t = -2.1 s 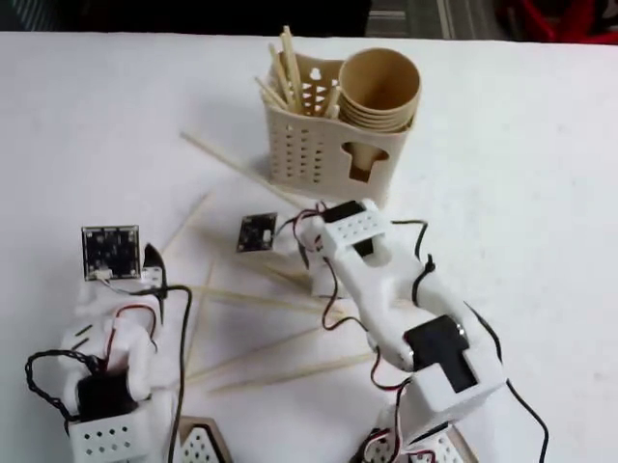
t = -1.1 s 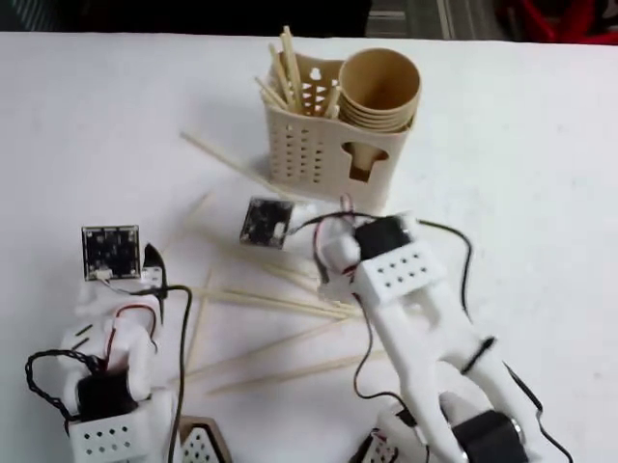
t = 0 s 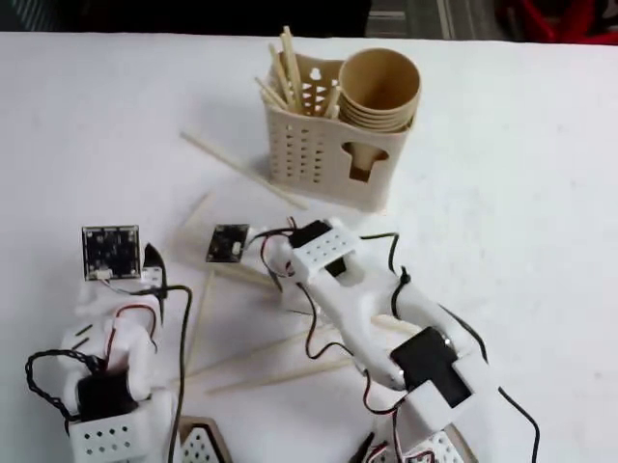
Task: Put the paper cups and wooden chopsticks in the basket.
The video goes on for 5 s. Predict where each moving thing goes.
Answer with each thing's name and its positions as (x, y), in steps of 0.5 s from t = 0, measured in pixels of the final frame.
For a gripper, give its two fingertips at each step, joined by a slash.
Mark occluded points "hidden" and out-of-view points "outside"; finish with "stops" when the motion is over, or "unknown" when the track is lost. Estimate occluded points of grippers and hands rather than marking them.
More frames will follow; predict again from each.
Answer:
wooden chopstick: (255, 278) (252, 273) (241, 251) (247, 194) (250, 124) (258, 70) (274, 58) (296, 55) (296, 80) (294, 97) (295, 99)
wooden chopstick: (297, 289) (294, 286) (288, 262) (299, 237) (311, 225) (324, 233) (302, 228) (298, 230) stops
wooden chopstick: (270, 299) (270, 291) (266, 274) (284, 242) (294, 247) (301, 278) stops
left gripper: (141, 245)/(149, 243) (141, 245)/(149, 243) (141, 245)/(149, 243) (141, 245)/(149, 243) (141, 245)/(149, 243) (141, 245)/(149, 243) (141, 245)/(149, 243) (141, 245)/(149, 243) (141, 245)/(149, 243) (143, 245)/(152, 243) (115, 250)/(153, 254)
right gripper: (297, 303)/(303, 289) (295, 295)/(299, 285) (295, 274)/(298, 265) (302, 237)/(307, 229) (302, 187)/(310, 181) (287, 121)/(299, 115) (279, 78)/(295, 71) (297, 66)/(320, 57) (311, 68)/(339, 61) (332, 152)/(350, 148) (359, 190)/(370, 189)

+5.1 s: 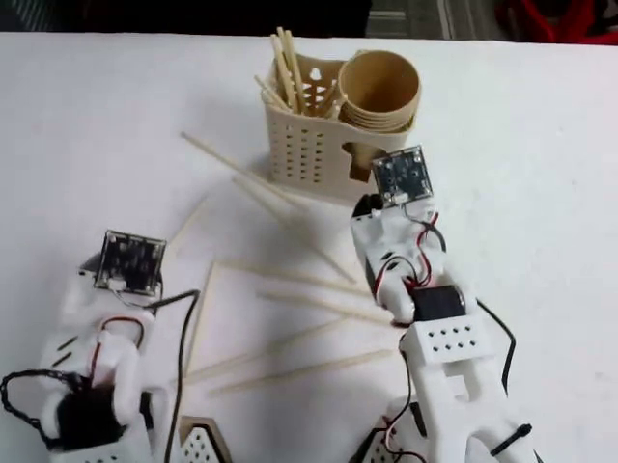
wooden chopstick: (163, 251) hidden hidden hidden hidden hidden hidden hidden hidden (296, 100) (296, 100)
left gripper: (108, 251)/(153, 257) (131, 237)/(169, 246) (154, 224)/(185, 235) (161, 202)/(184, 211) (167, 181)/(182, 186) (174, 159)/(181, 162) (239, 106)/(247, 109) (305, 53)/(313, 56) (290, 63)/(323, 69) (205, 111)/(241, 122) (174, 217)/(209, 231)
right gripper: (365, 195)/(375, 194) (371, 191)/(380, 191) (377, 188)/(385, 188) (379, 188)/(387, 188) (381, 188)/(389, 188) (383, 188)/(391, 188) (383, 188)/(391, 188) (383, 188)/(391, 188) (383, 188)/(391, 188) (389, 187)/(397, 187) (389, 187)/(397, 187)

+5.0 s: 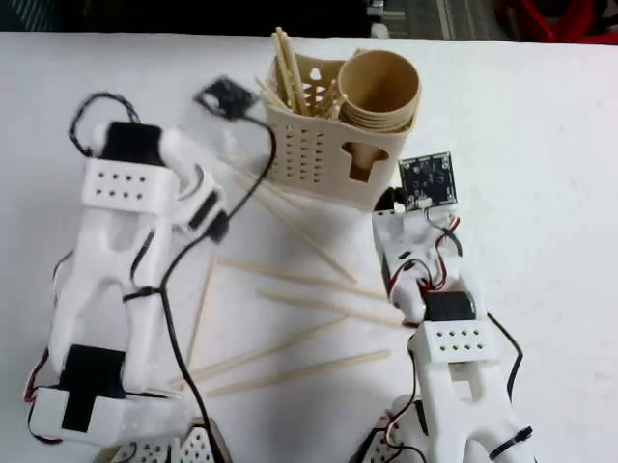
wooden chopstick: (301, 278) (301, 278) (301, 278) (301, 278) (328, 290) (339, 295) stops
wooden chopstick: (197, 326) (192, 323) (187, 321) (182, 318) hidden hidden (187, 128) (228, 45) (286, 38) (304, 59) (309, 86)
left gripper: (174, 217)/(209, 231) (177, 243)/(202, 253) (180, 268)/(196, 275) (183, 294)/(190, 297) (167, 251)/(174, 254) (151, 196)/(157, 199) (196, 82)/(205, 84) (237, 5)/(249, 5) (292, 5)/(307, 5) (295, 33)/(310, 40) (270, 102)/(288, 112)
right gripper: (389, 187)/(397, 187) (389, 187)/(397, 187) (389, 187)/(397, 187) (389, 187)/(397, 187) (389, 187)/(397, 187) (389, 187)/(397, 187) (391, 187)/(399, 187) (393, 187)/(401, 187) (393, 187)/(401, 187) (395, 184)/(403, 184) (406, 184)/(414, 184)

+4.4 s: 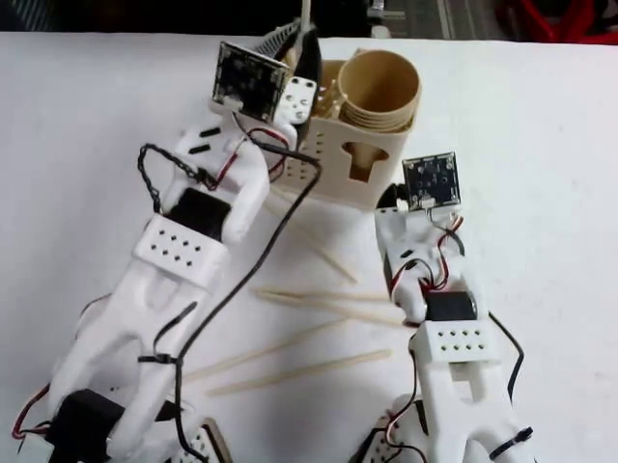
wooden chopstick: (339, 295) (339, 295) (339, 295) (339, 295) (339, 295) (339, 296) (334, 294) (326, 291) (324, 291) (323, 289) (318, 285)
wooden chopstick: (344, 312) (344, 312) (344, 312) (344, 312) (344, 312) (344, 309) (338, 301) (327, 297) (324, 299) (323, 296) (318, 290)
wooden chopstick: (303, 53) (308, 81) (314, 109) (317, 125) stops
left gripper: (300, 19)/(314, 26) (275, 88)/(293, 98) (250, 157)/(272, 169) (257, 232)/(279, 249) (295, 288)/(311, 312) (305, 291)/(314, 318) (310, 290)/(315, 307) (304, 295)/(310, 306) (304, 292)/(314, 311) (318, 284)/(328, 304) (325, 280)/(331, 291)
right gripper: (393, 184)/(401, 184) (404, 184)/(412, 184) (415, 184)/(423, 184) (436, 182)/(444, 183) (457, 179)/(464, 180) stops

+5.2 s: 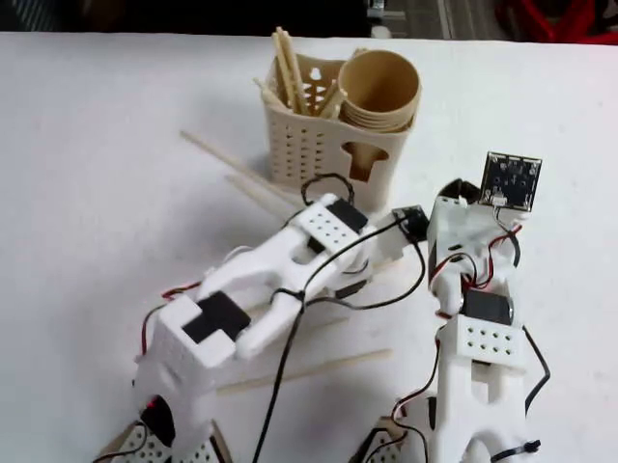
wooden chopstick: (317, 283) (294, 297) (253, 249) (296, 106) (317, 67) (319, 96) (314, 118) stops
wooden chopstick: (317, 287) (294, 301) (255, 253) (299, 108) (320, 69) (322, 98) (318, 120) stops
left gripper: (328, 279)/(332, 286) (305, 290)/(309, 297) (270, 237)/(275, 243) (305, 88)/(314, 93) (319, 22)/(331, 24) (300, 20)/(317, 20) (207, 59)/(239, 64) (158, 150)/(170, 150) (138, 208)/(146, 208) (126, 255)/(133, 255) (124, 255)/(131, 255)
right gripper: (457, 179)/(464, 180) (457, 179)/(464, 180) (463, 180)/(469, 181) (463, 180)/(469, 181) (462, 180)/(469, 181) (462, 179)/(468, 180) (462, 179)/(468, 180) (462, 178)/(468, 179) (403, 174)/(411, 172) (328, 170)/(339, 166) (230, 218)/(241, 201)

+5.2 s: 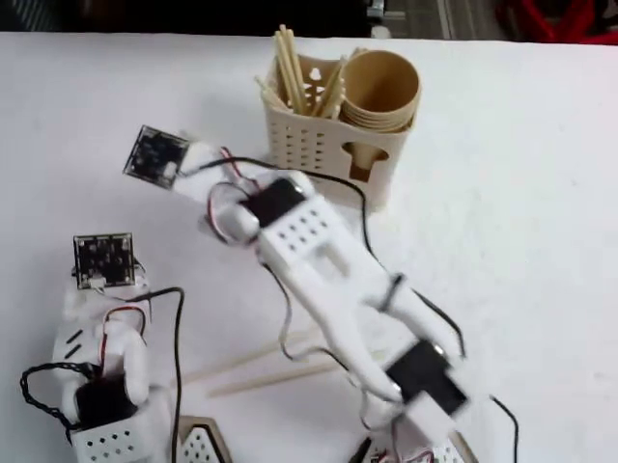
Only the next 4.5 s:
right gripper: (220, 214)/(235, 191) (228, 210)/(245, 185) (238, 205)/(255, 180) (240, 208)/(256, 185) (242, 212)/(257, 190) (243, 203)/(265, 177) (241, 206)/(259, 183) (231, 216)/(245, 194) (229, 205)/(250, 177) (238, 197)/(263, 168)

